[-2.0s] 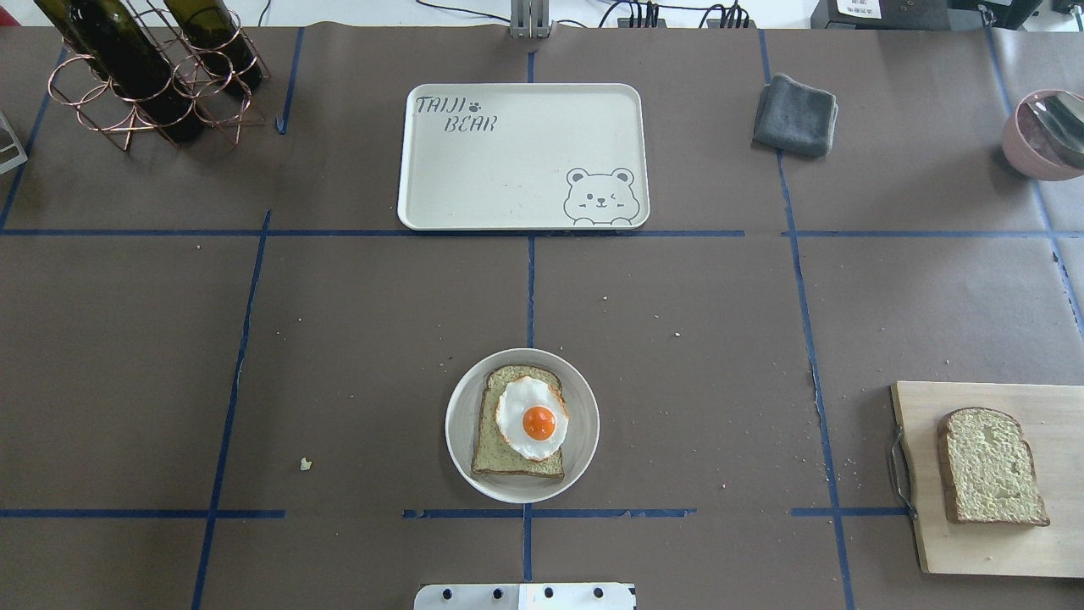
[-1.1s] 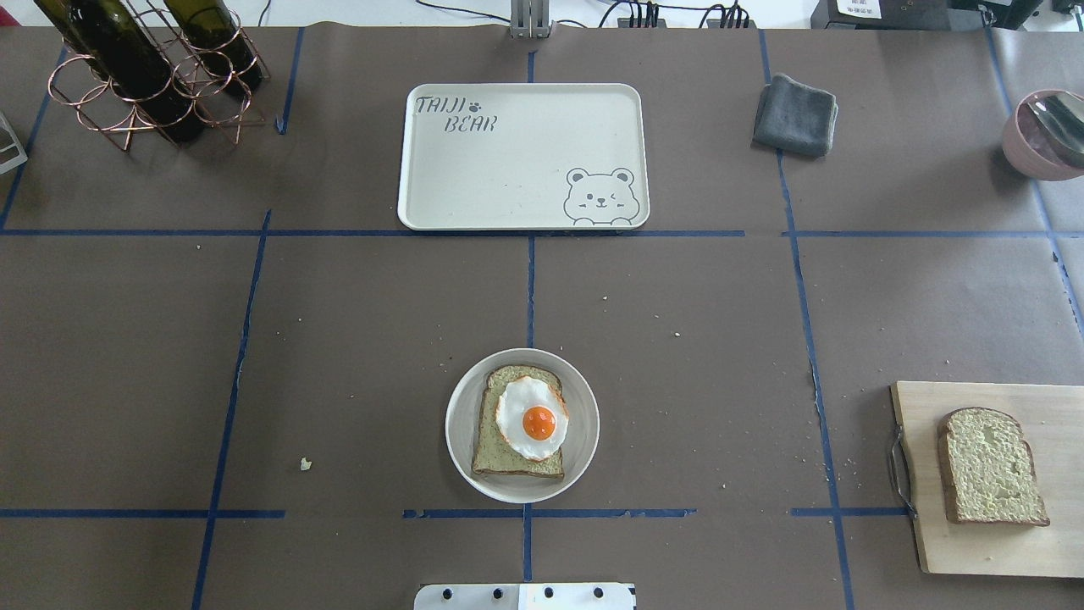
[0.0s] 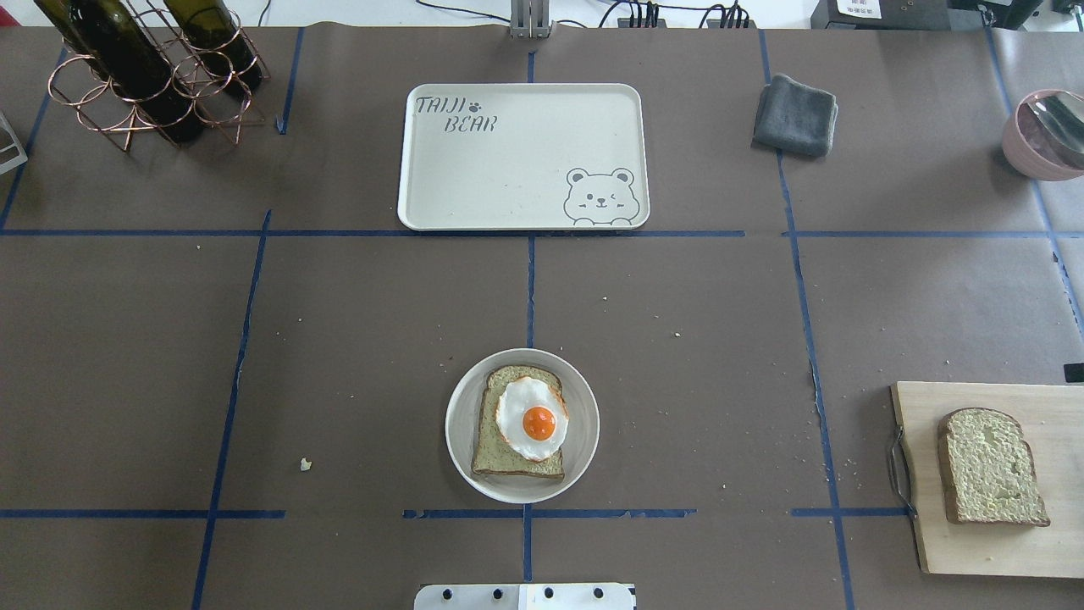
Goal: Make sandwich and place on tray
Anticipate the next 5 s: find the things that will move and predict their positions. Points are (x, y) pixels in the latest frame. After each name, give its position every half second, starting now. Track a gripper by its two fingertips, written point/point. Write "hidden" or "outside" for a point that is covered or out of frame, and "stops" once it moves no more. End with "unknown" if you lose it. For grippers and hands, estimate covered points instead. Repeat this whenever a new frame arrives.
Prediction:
plain bread slice: (993, 468) (993, 468) (993, 468) (993, 468) (993, 468) (993, 468) (991, 468) (976, 469) (930, 460) (796, 395) (636, 385)
robot's right gripper: (1070, 373)/outside (1000, 416)/(1044, 415) (1009, 443)/(1041, 441) (1009, 457)/(1041, 455) (1012, 459)/(1038, 457) (1011, 461)/(1036, 459) (1017, 459)/(1023, 459) (1010, 458)/(1014, 458) (966, 440)/(968, 439) (831, 375)/(833, 375) (667, 368)/(670, 368)

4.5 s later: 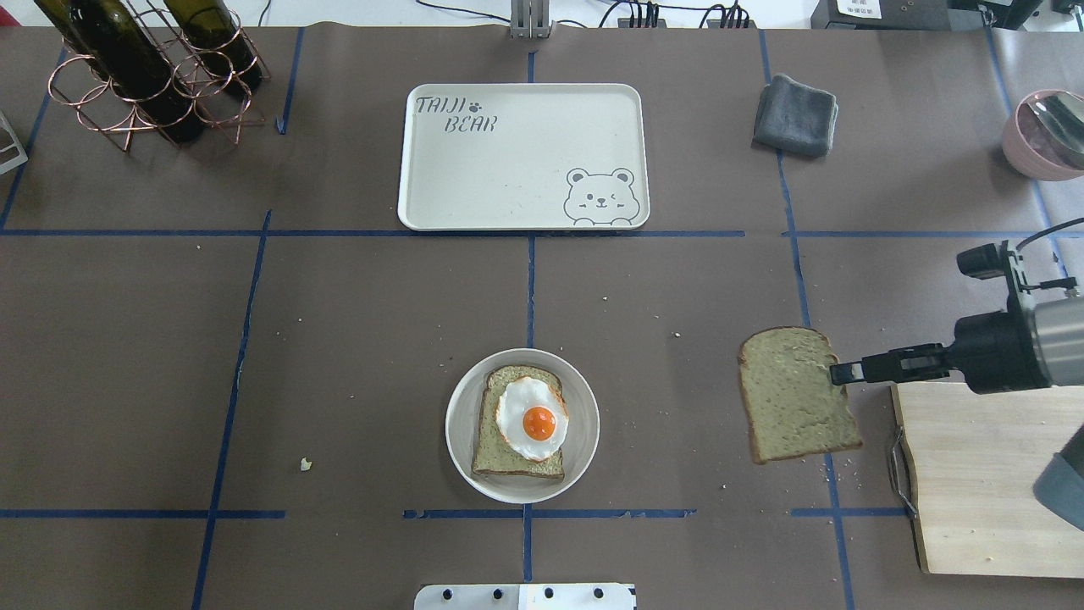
plain bread slice: (796, 395) (636, 385) (536, 420) (529, 421) stops
robot's left gripper: outside outside outside outside outside outside outside outside outside (61, 171)/(106, 194) (277, 294)/(329, 308)
robot's right gripper: (831, 375)/(833, 375) (667, 368)/(670, 368) (571, 411)/(574, 411) (553, 418)/(556, 418) (556, 412)/(559, 412) (558, 381)/(600, 386) (628, 304)/(696, 311) (788, 228)/(858, 217) (1027, 232)/outside outside outside

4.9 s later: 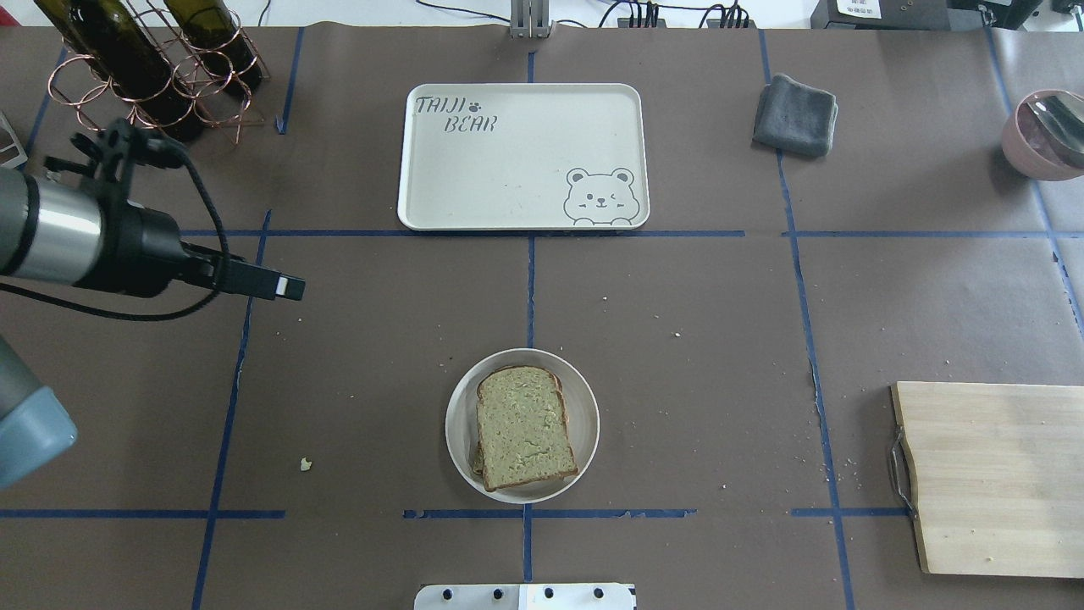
plain bread slice: (523, 427) (523, 427) (523, 427) (523, 427) (523, 427) (529, 423) (535, 403) (532, 326) (530, 208) (531, 145) (531, 142)
round white plate: (522, 425) (522, 425) (522, 425) (522, 425) (522, 425) (525, 422) (530, 403) (528, 328) (527, 210) (528, 148) (527, 145)
bread slice with fried egg: (520, 422) (520, 422) (520, 422) (520, 422) (520, 422) (525, 420) (530, 402) (528, 327) (527, 211) (528, 149) (527, 146)
robot's left gripper: (254, 275)/(303, 290) (361, 370)/(417, 369) (417, 402)/(456, 397) (432, 408)/(460, 404) (444, 417)/(463, 415) (453, 419)/(460, 418) (464, 411)/(466, 411) (453, 316)/(456, 315) (454, 188)/(457, 187) (464, 142)/(466, 142) (459, 142)/(471, 140)

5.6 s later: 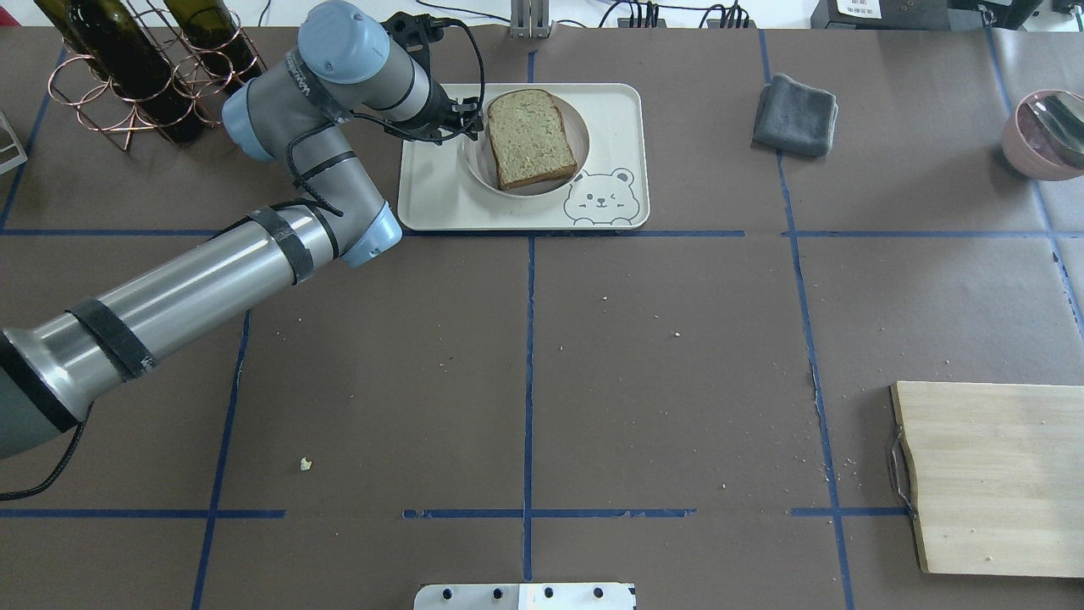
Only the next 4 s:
robot's left gripper: (425, 135)/(464, 132) (345, 152)/(405, 153) (92, 147)/(161, 166) outside outside outside stops

